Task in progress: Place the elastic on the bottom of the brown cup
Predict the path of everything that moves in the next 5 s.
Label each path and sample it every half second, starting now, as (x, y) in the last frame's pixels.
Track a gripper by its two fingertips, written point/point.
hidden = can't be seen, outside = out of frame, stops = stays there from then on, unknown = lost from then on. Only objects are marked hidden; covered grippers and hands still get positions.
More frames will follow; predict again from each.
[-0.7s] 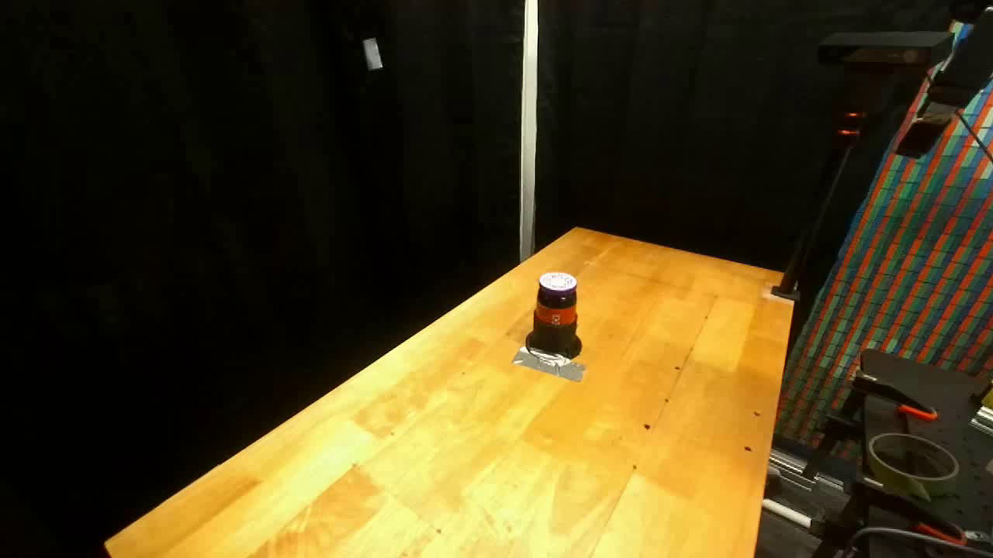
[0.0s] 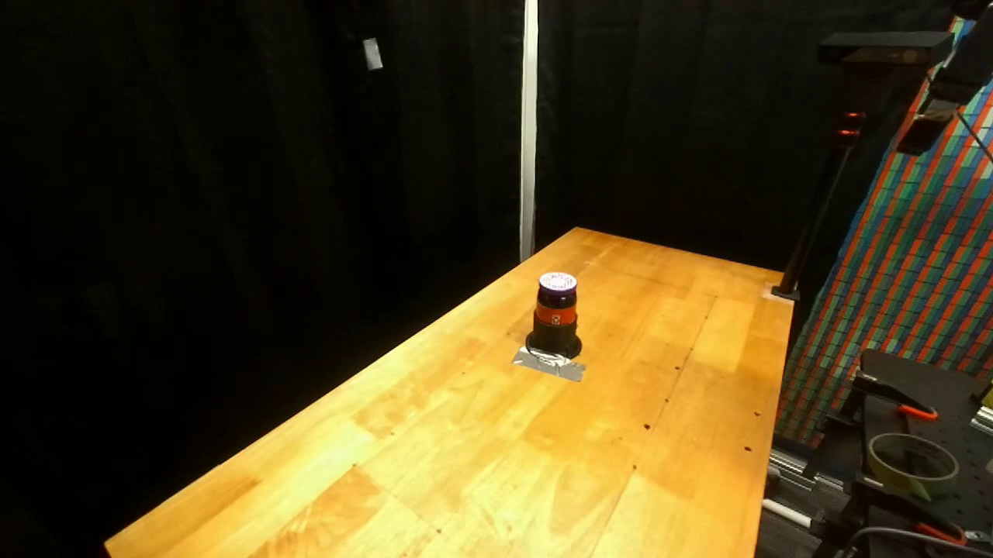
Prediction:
thin elastic band: (925, 121) (804, 160) (684, 198) (587, 228) (545, 249) (540, 265) (547, 277) (555, 284) (563, 289) stops
gripper: (903, 151)/(906, 148) (840, 188)/(835, 210) (691, 205)/(671, 233) (592, 223)/(563, 247) (554, 244)/(523, 264) (556, 264)/(524, 282) (564, 277)/(532, 295) (570, 287)/(539, 303) (581, 288)/(551, 304) (585, 292)/(555, 308) (593, 297)/(562, 312)

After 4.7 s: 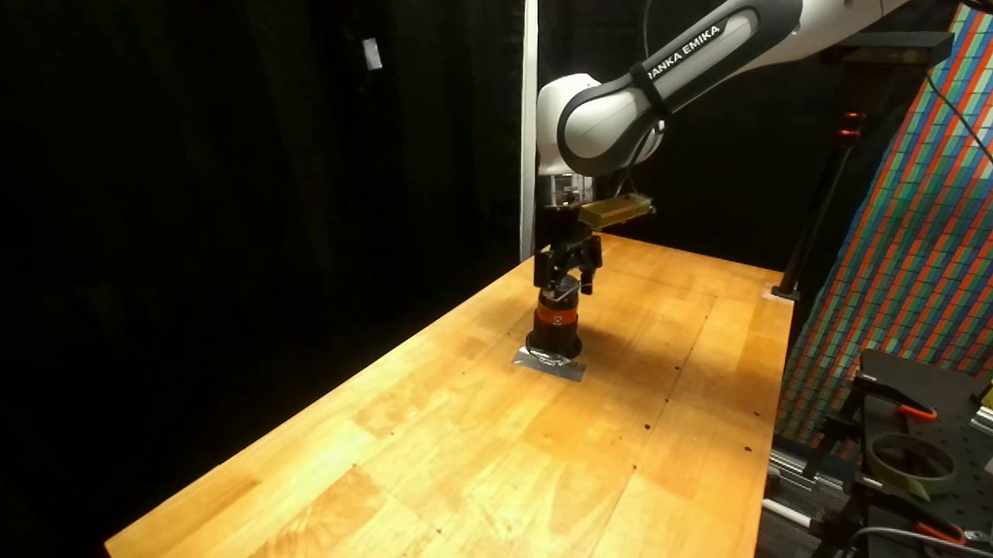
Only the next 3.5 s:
gripper: (586, 293)/(556, 309) (596, 299)/(566, 314) (600, 310)/(588, 317) (587, 315)/(584, 317) (591, 315)/(587, 317) (593, 308)/(589, 310) (593, 296)/(589, 297) (592, 290)/(588, 291)

